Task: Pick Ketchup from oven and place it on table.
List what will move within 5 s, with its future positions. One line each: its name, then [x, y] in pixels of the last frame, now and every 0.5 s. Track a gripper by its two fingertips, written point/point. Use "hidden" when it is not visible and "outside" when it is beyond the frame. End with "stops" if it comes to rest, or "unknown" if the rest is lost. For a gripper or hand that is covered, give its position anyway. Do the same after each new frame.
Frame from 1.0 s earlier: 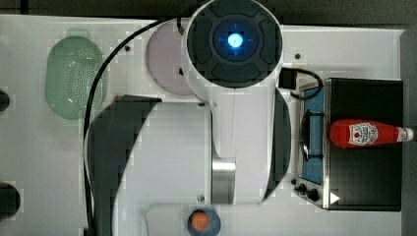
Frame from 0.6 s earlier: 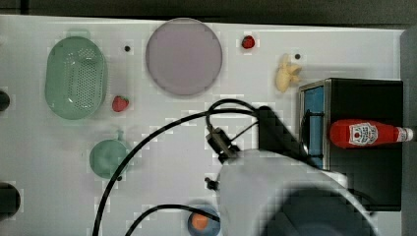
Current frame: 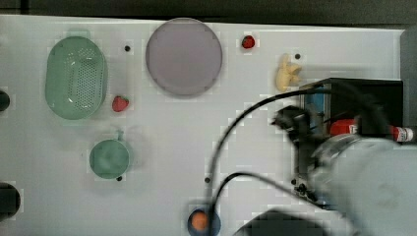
red ketchup bottle: [369, 134] [369, 134] [369, 134] hidden hidden hidden hidden [251, 76] [192, 61] [221, 99] [228, 114]
gripper: [307, 170]/[286, 123] [362, 158]/[356, 118] [378, 153]/[376, 117] [360, 141]/[361, 108] [349, 144]/[350, 118] [362, 132]/[363, 108] [376, 132]/[372, 100] [276, 95]/[258, 63] [183, 115]/[160, 94] [211, 134]/[195, 116] [228, 147]/[215, 131]

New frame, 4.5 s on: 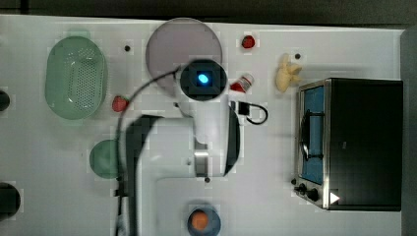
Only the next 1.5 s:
red ketchup bottle: [221, 98] [228, 113] [235, 128] [242, 140]
gripper: [210, 133]/[193, 115] [227, 146]/[215, 130] [224, 149]/[209, 130] [220, 146]/[202, 124]

